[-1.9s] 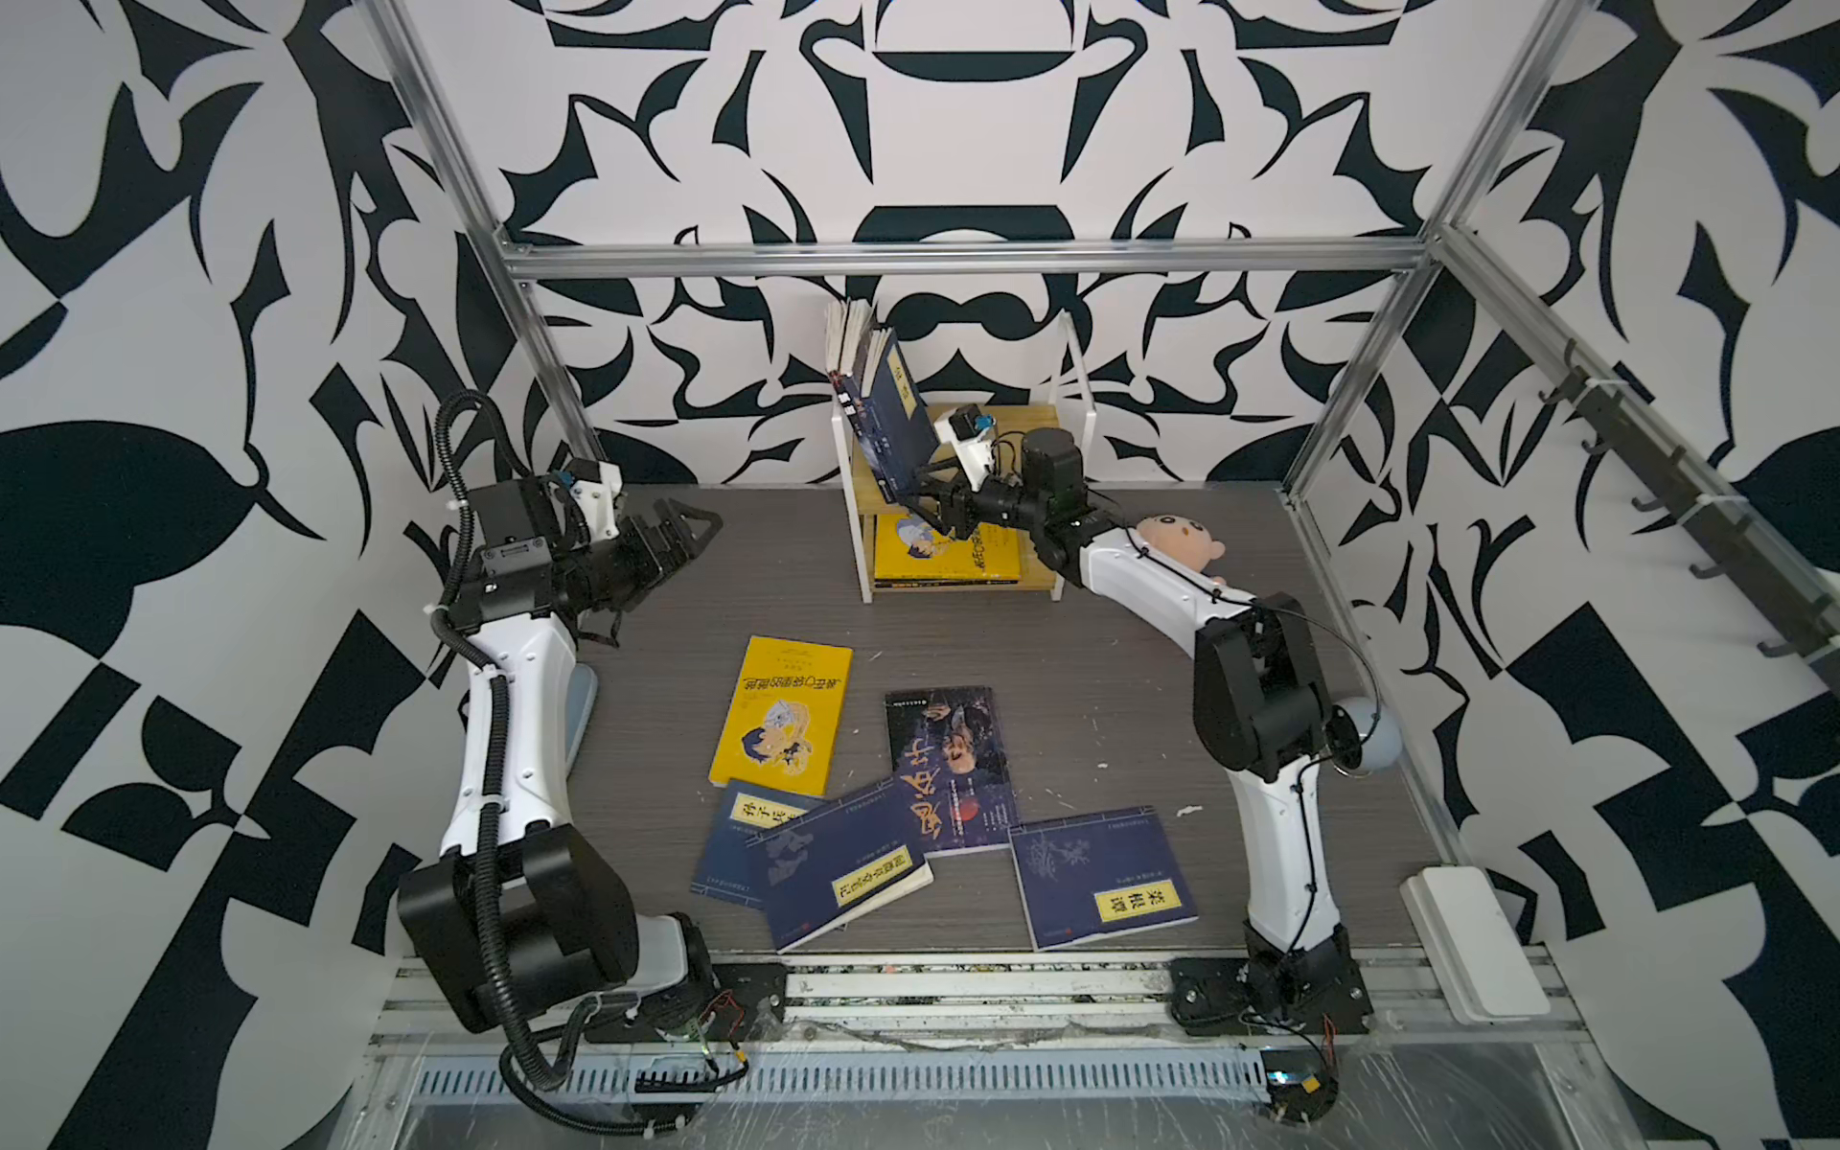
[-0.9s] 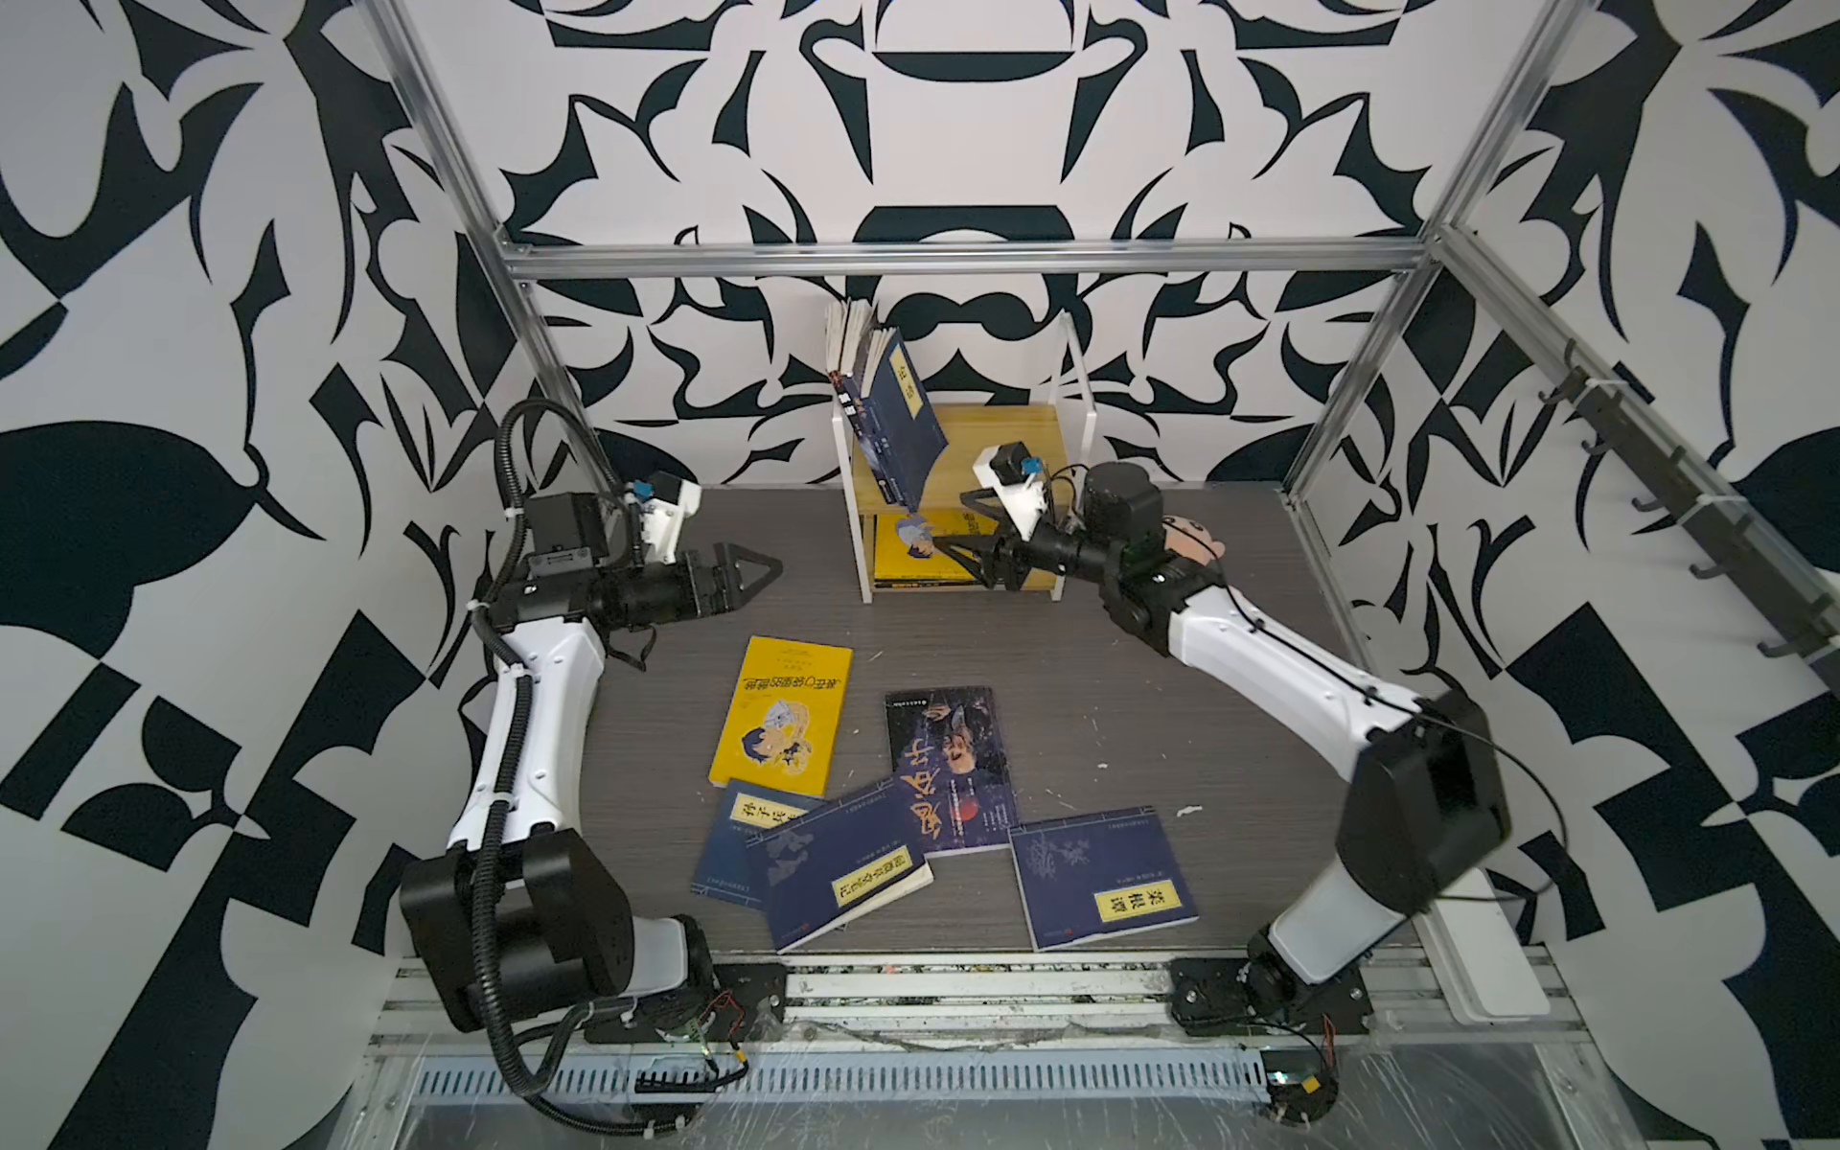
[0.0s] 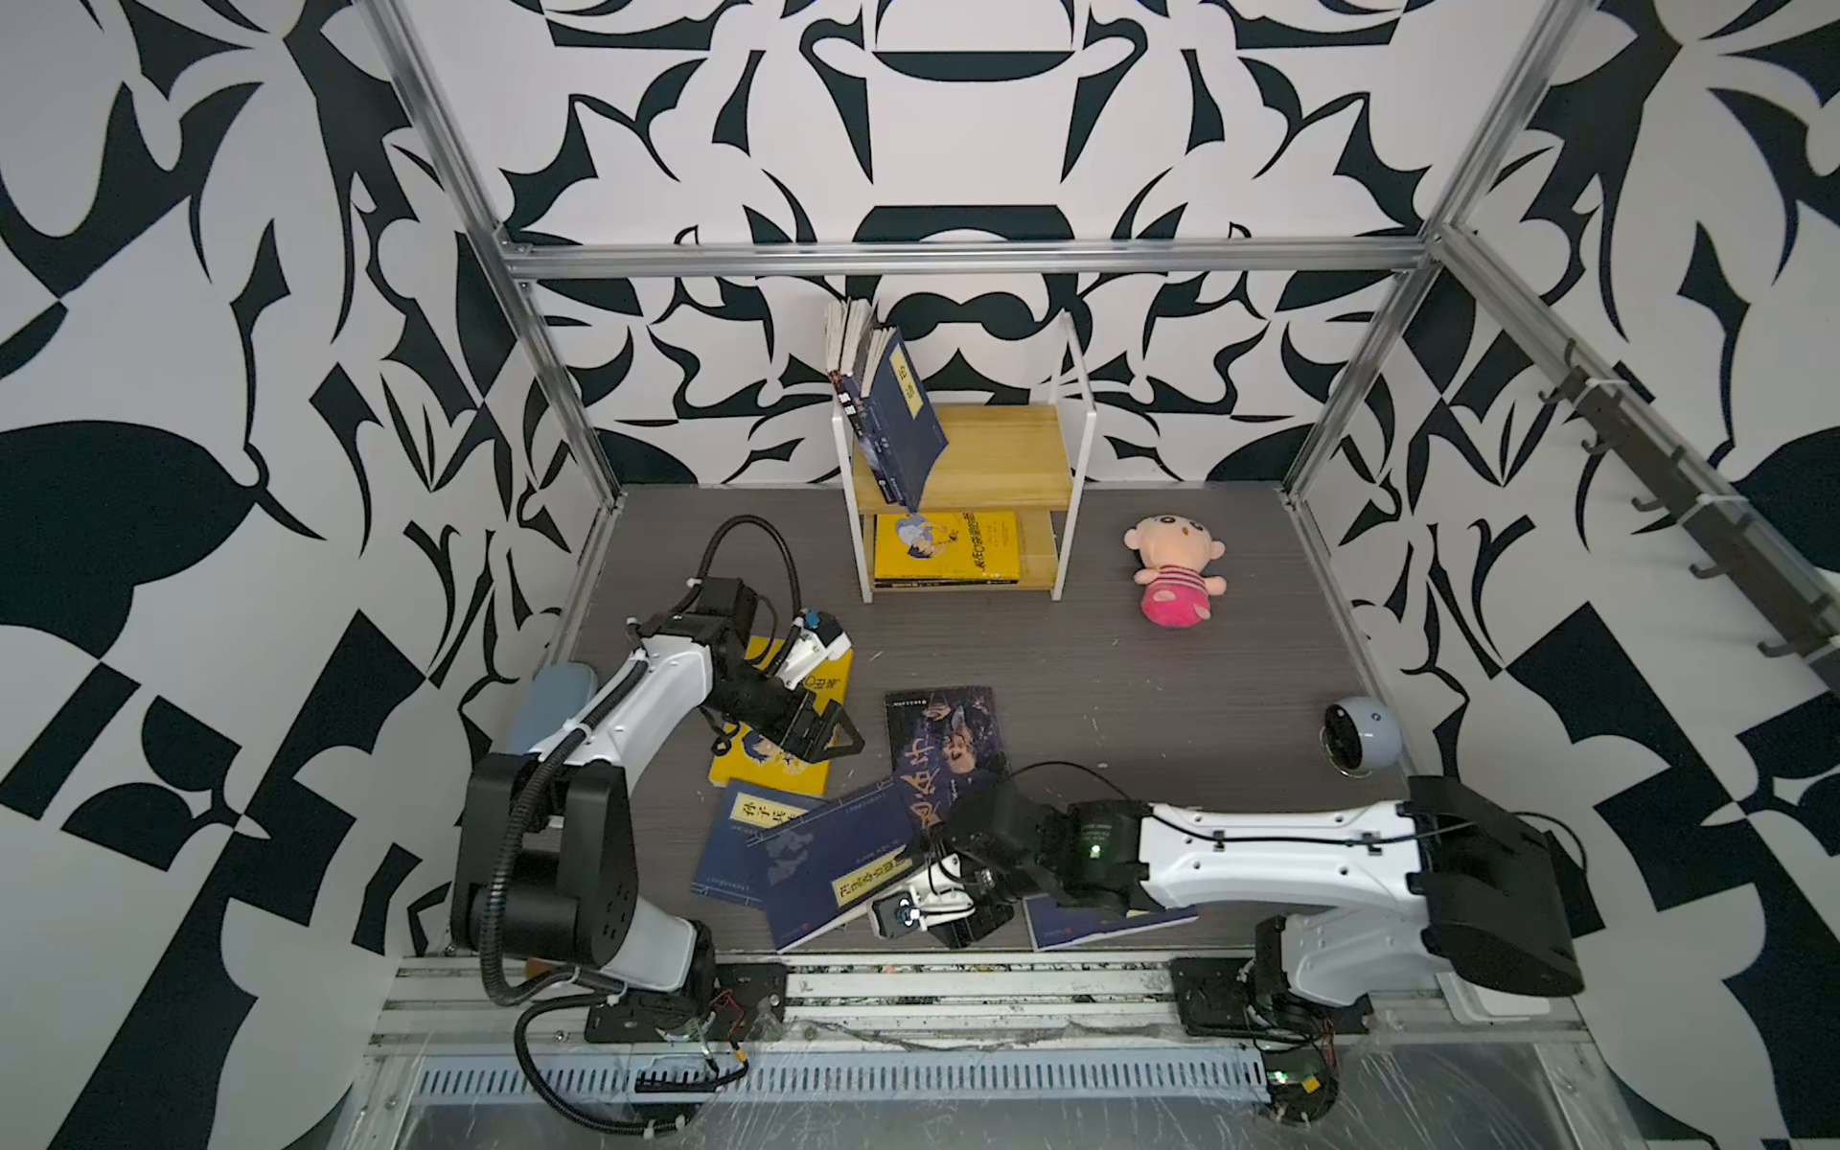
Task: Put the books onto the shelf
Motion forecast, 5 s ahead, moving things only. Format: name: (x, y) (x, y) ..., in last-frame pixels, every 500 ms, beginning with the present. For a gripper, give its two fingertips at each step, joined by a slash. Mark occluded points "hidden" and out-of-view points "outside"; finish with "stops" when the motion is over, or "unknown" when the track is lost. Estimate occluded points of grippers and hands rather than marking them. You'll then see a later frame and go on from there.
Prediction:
navy book with long yellow label: (842, 862) (837, 861) (831, 855) (828, 833) (832, 737) (861, 642) (895, 577) (903, 550) (910, 553) (916, 628) (914, 670)
robot's left gripper: (819, 722)/(861, 748) (838, 759)/(875, 780) (860, 773)/(884, 787) (874, 758)/(877, 760) (857, 654)/(861, 656) (872, 536)/(876, 538) (885, 485)/(887, 485) (891, 459)/(893, 458) (859, 438)/(881, 437) (860, 499)/(898, 546) (878, 578)/(903, 634)
robot's right gripper: (920, 916)/(902, 856) (910, 910)/(894, 859) (896, 857)/(892, 841) (897, 854)/(892, 830) (910, 795)/(920, 747) (923, 685)/(956, 652) (908, 613)/(943, 597) (898, 573)/(907, 568) (921, 562)/(922, 562) (931, 647)/(931, 645) (936, 679)/(936, 677)

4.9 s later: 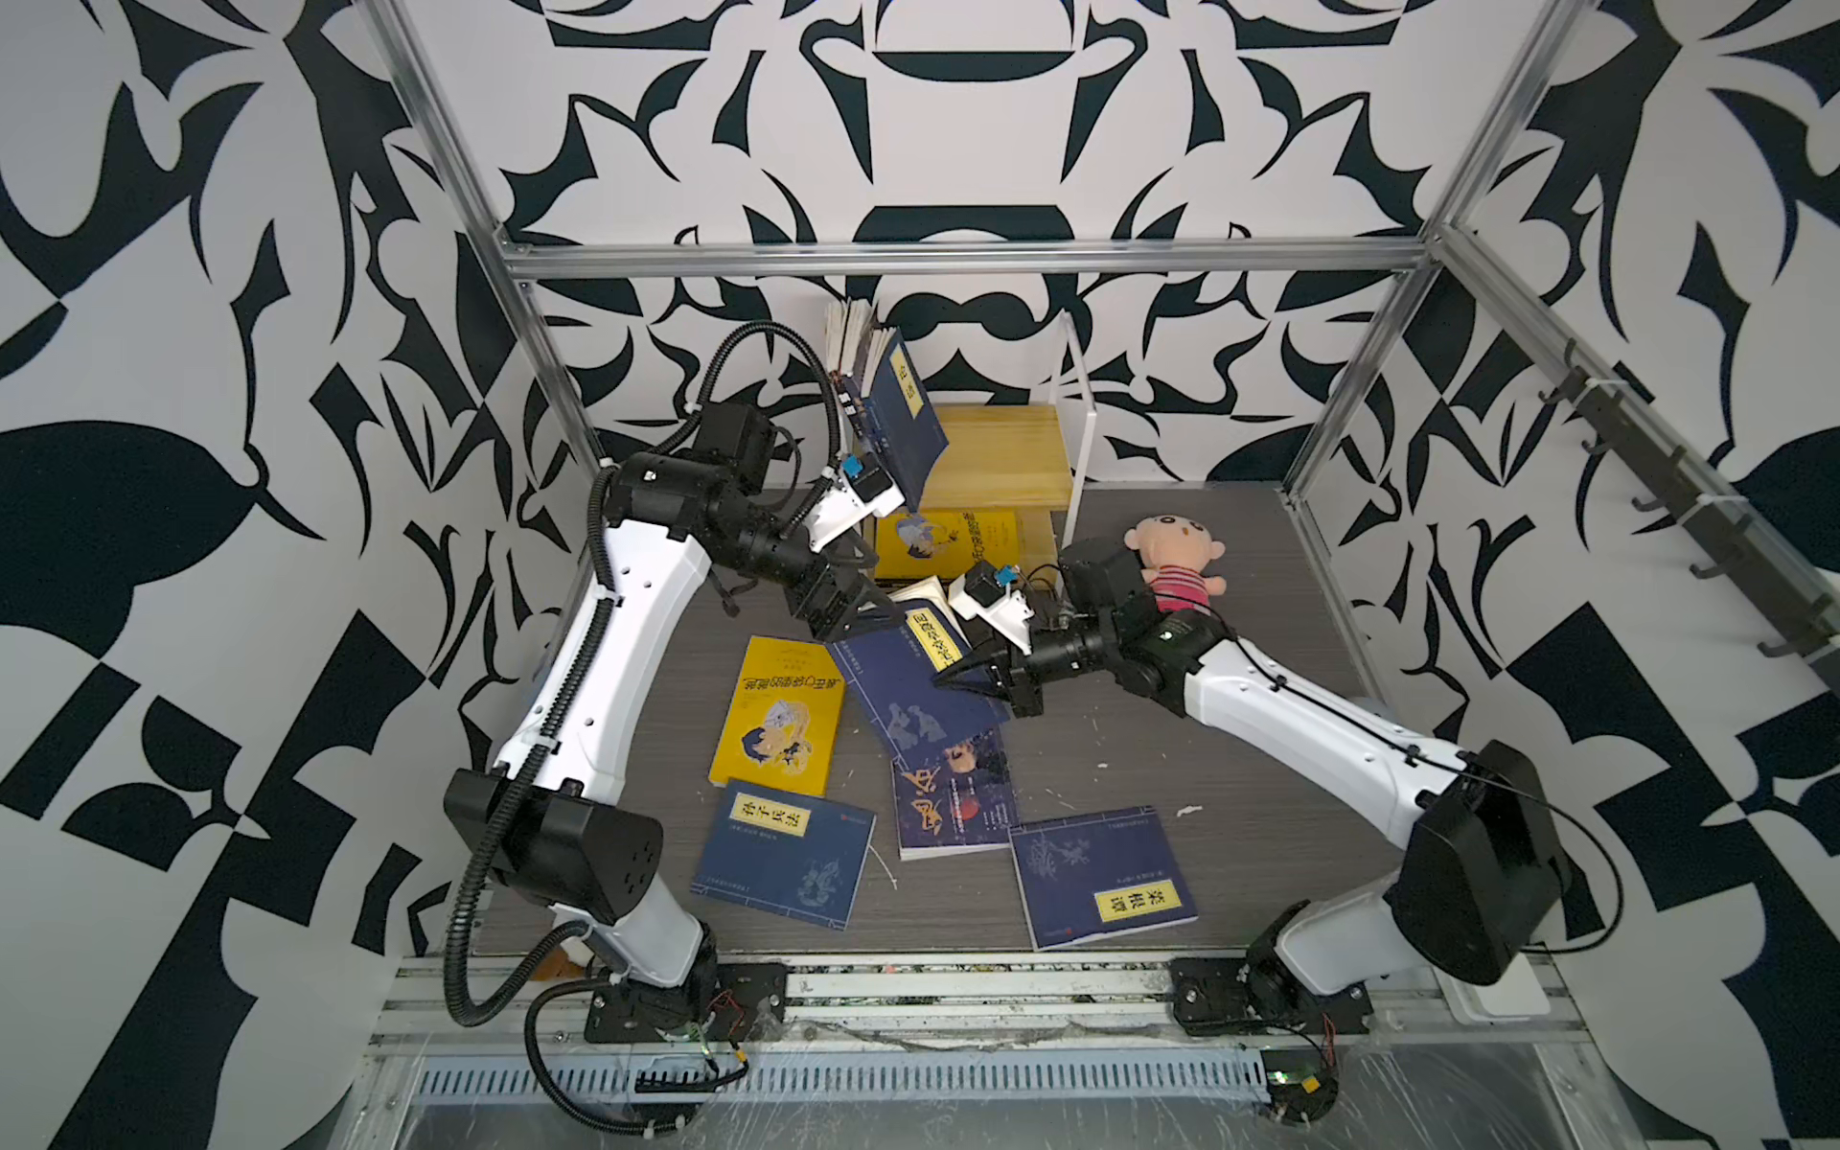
navy book with long yellow label: (920, 676) (890, 648) (859, 620) (845, 594) (836, 578) (833, 580) (914, 485) (959, 418) (923, 420) stops
robot's left gripper: (877, 563)/(903, 622) (892, 609)/(894, 613) (839, 574)/(843, 576) (809, 578)/(813, 576) (806, 563)/(810, 561) (760, 563)/(792, 542) (723, 572)/(771, 551) (727, 567)/(786, 564) (736, 570)/(796, 573) stops
robot's right gripper: (937, 681)/(937, 679) (934, 669)/(935, 665) (954, 662)/(977, 619) (897, 696)/(918, 649) (847, 648)/(869, 612) (881, 629)/(881, 627) (963, 539)/(964, 539) (976, 456)/(977, 456) (932, 461)/(933, 461) (909, 474)/(920, 469) (905, 511)/(929, 493)

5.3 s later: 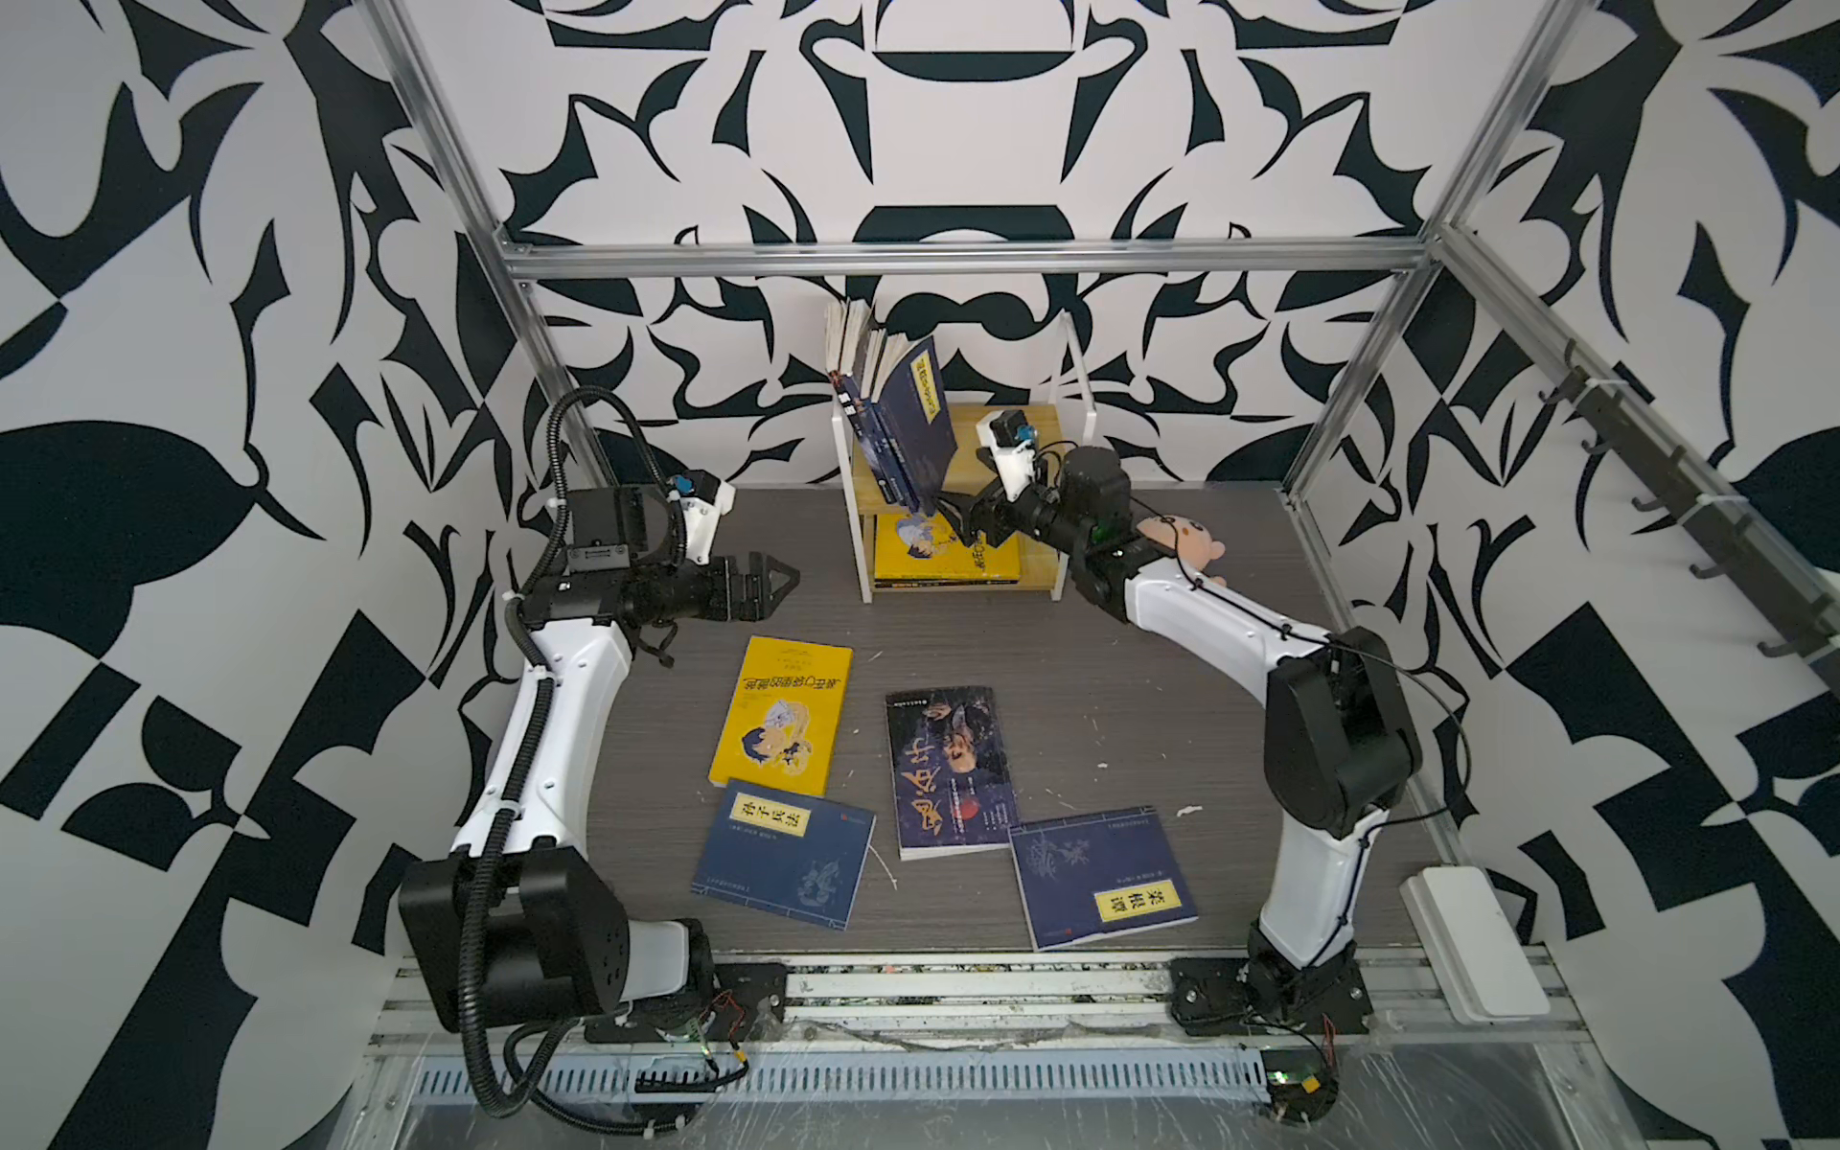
robot's left gripper: (736, 572)/(796, 576) (736, 572)/(796, 576) (737, 572)/(796, 576) (738, 572)/(797, 576) (738, 572)/(797, 576) (738, 582)/(798, 592) (825, 662)/(851, 722) (862, 754)/(857, 810) (855, 795)/(848, 829) (848, 832)/(846, 842) (844, 830)/(843, 832)
robot's right gripper: (927, 495)/(972, 457) (903, 501)/(928, 471) (899, 495)/(920, 469) (900, 490)/(918, 469) (901, 493)/(922, 469) (950, 554)/(977, 523) (929, 735)/(948, 678) (990, 793)/(1015, 738) (1016, 787)/(1046, 736) (1022, 789)/(1053, 738) (1005, 807)/(1029, 759)

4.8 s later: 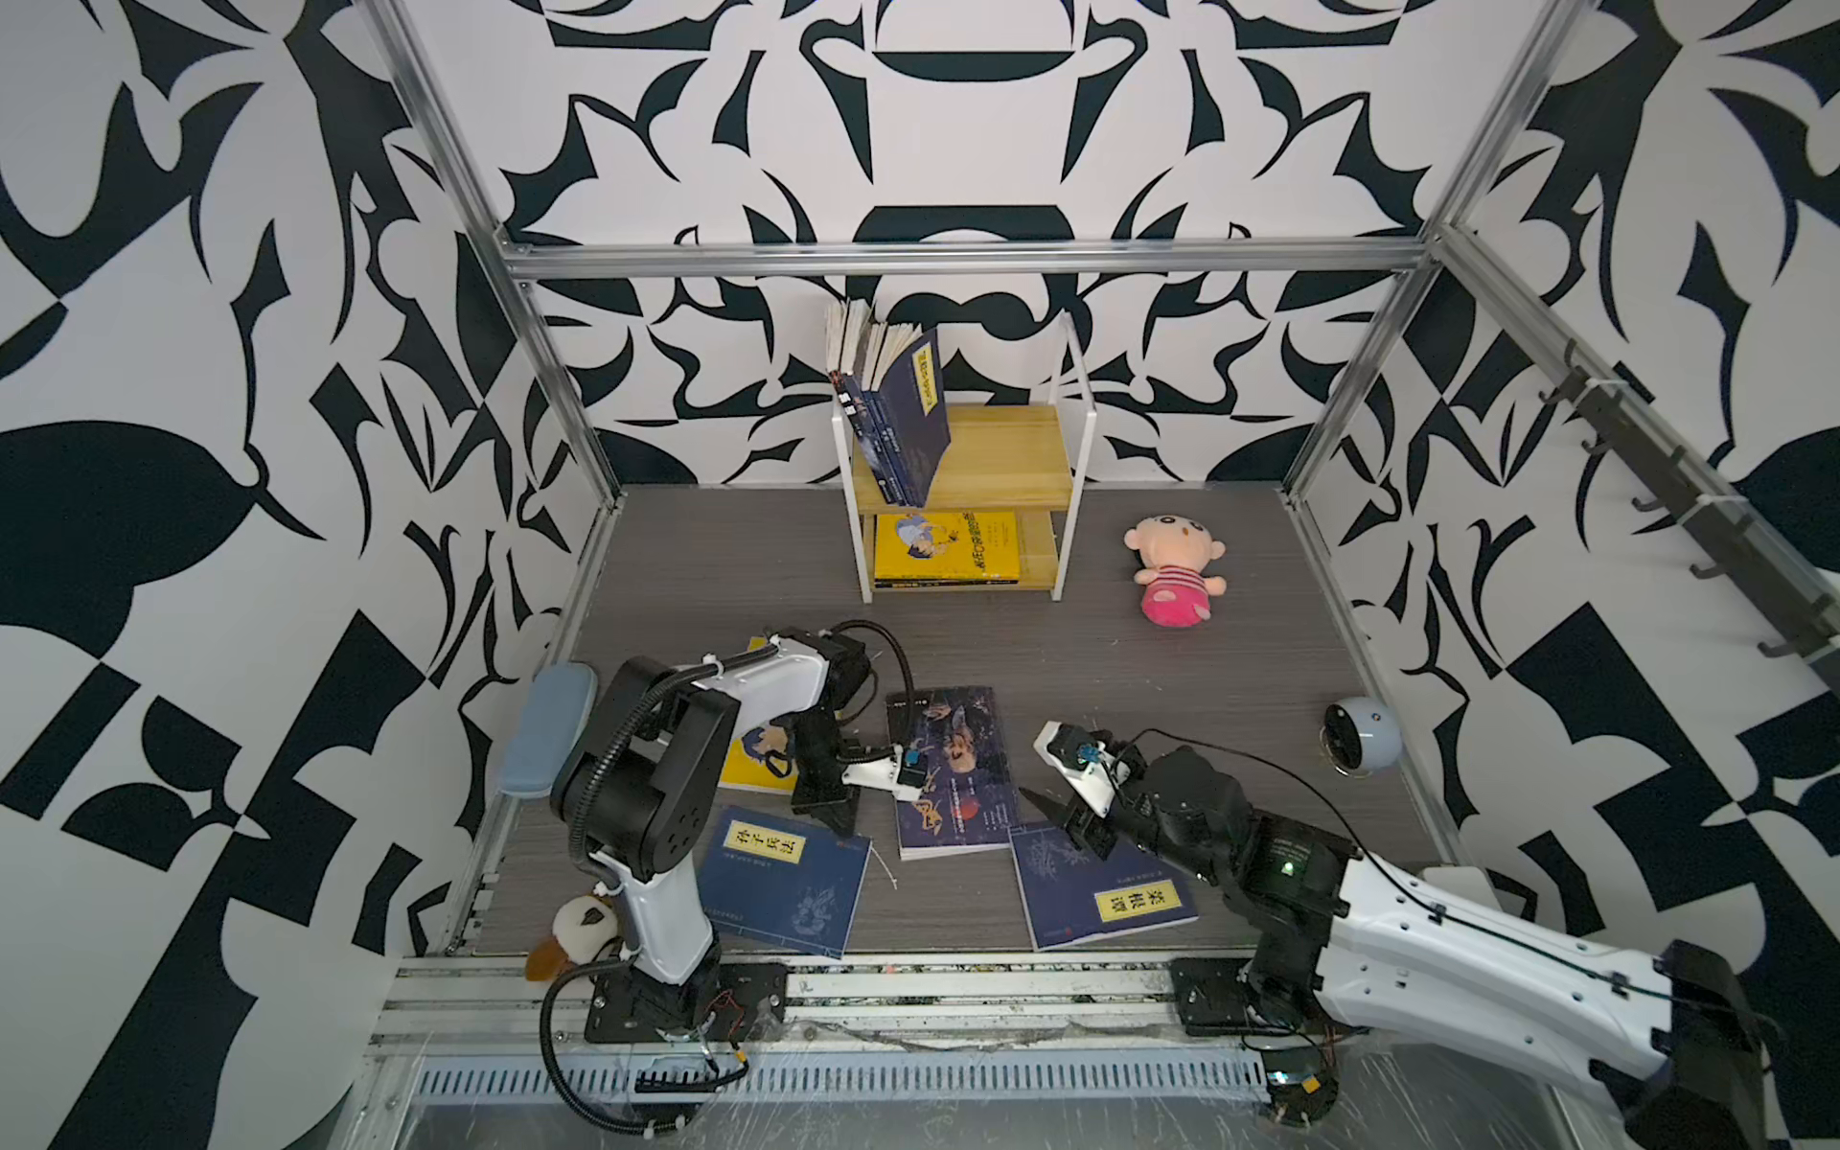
blue book with yellow label: (779, 880) (779, 880) (776, 880) (775, 880) (774, 880) (771, 881) (772, 880) (779, 857) (794, 844) (811, 821) (827, 785)
robot's left gripper: (846, 833)/(846, 835) (820, 780)/(820, 806) (747, 782)/(754, 818) (733, 801)/(740, 842) (732, 804)/(738, 842) (733, 808)/(739, 842) (734, 824)/(738, 842) (732, 823)/(736, 835) (742, 821)/(744, 826) (759, 834)/(761, 839) (763, 692)/(786, 731)
robot's right gripper: (1022, 788)/(1051, 742) (929, 877)/(938, 813) (844, 913)/(841, 862) (833, 881)/(831, 837) (839, 921)/(829, 861) (812, 961)/(798, 893) (814, 918)/(808, 868) (819, 892)/(816, 844) (814, 871)/(803, 827) (816, 810)/(816, 808) (843, 775)/(844, 771)

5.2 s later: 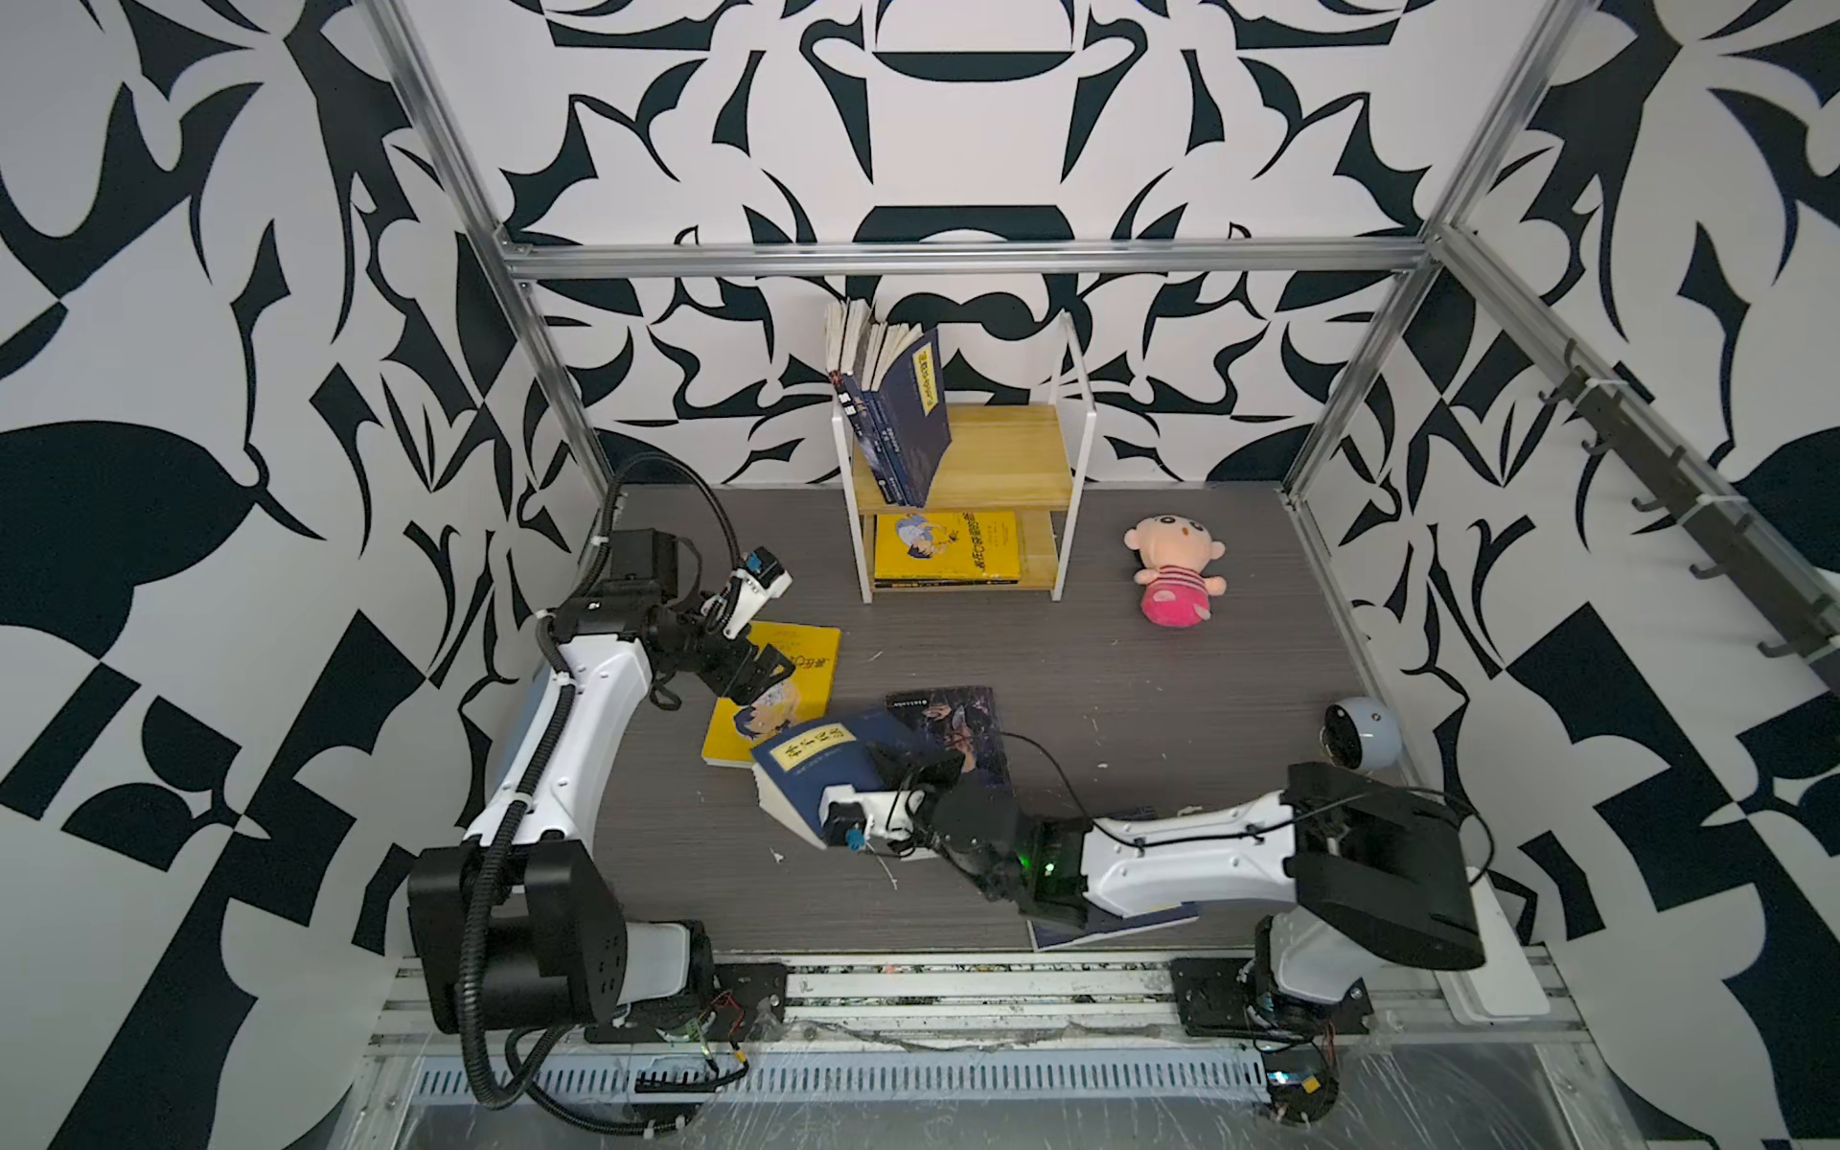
blue book with yellow label: (834, 770) (926, 641) (1008, 496) (1002, 412) (946, 416) (924, 416) (917, 420) (917, 420) (928, 419) stops
robot's left gripper: (748, 630)/(790, 669) (706, 580)/(775, 592) (692, 621)/(753, 604) stops
robot's right gripper: (870, 746)/(871, 742) (964, 652)/(967, 650) (1033, 512)/(1037, 512) (1001, 429)/(1005, 429) (946, 419)/(950, 419) (914, 437)/(930, 433) (911, 454)/(933, 446) (909, 446)/(935, 437) (913, 487)/(947, 470) (917, 485)/(930, 478) (914, 495)/(933, 483)

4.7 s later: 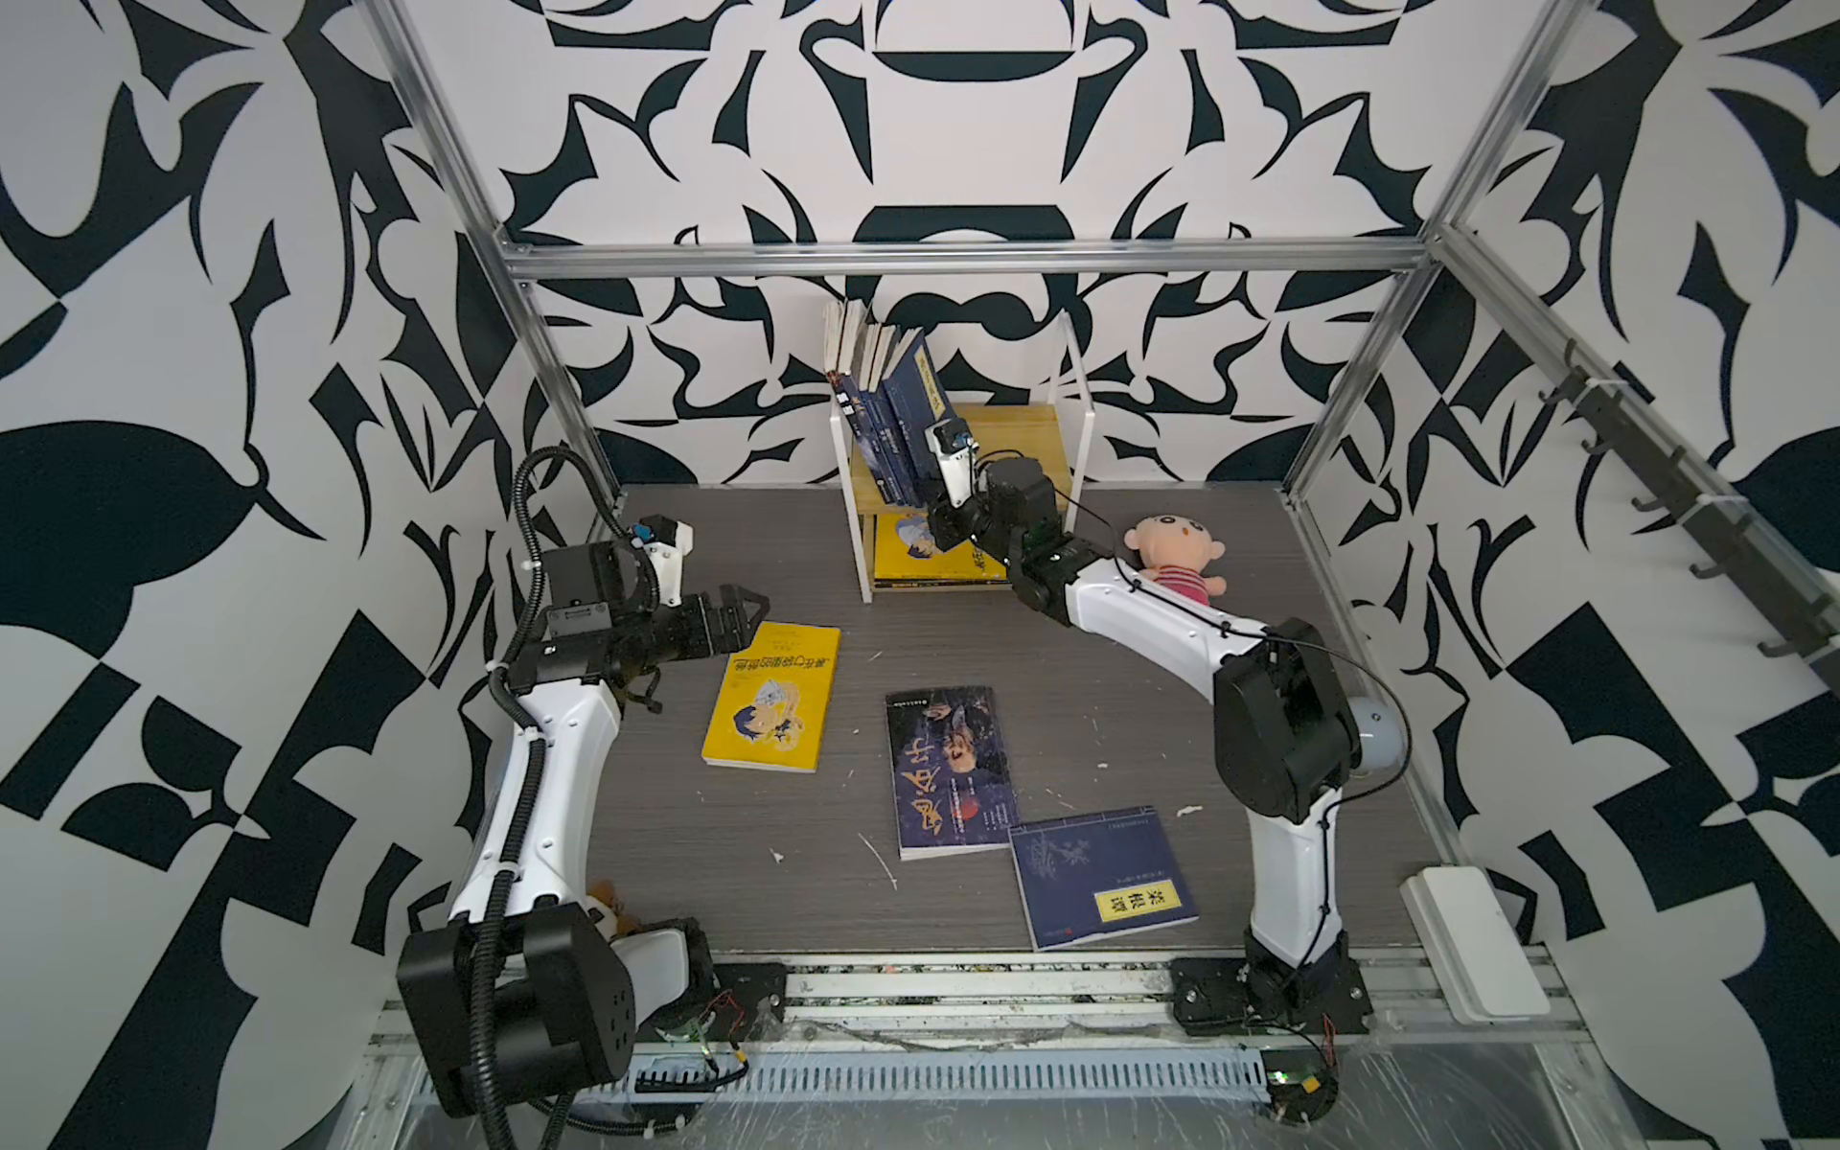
blue book with yellow label: (926, 417) (937, 422) (957, 435) (1000, 474) stops
robot's right gripper: (915, 484)/(928, 477) (923, 515)/(946, 501) (976, 456)/(986, 451) (972, 472)/(986, 465) (961, 489)/(992, 450) (987, 539)/(1000, 503) (1001, 514)/(1001, 513) (1002, 529)/(1011, 505) (1033, 533)/(1040, 511) (1040, 513)/(1040, 512) (1041, 482)/(1043, 480)

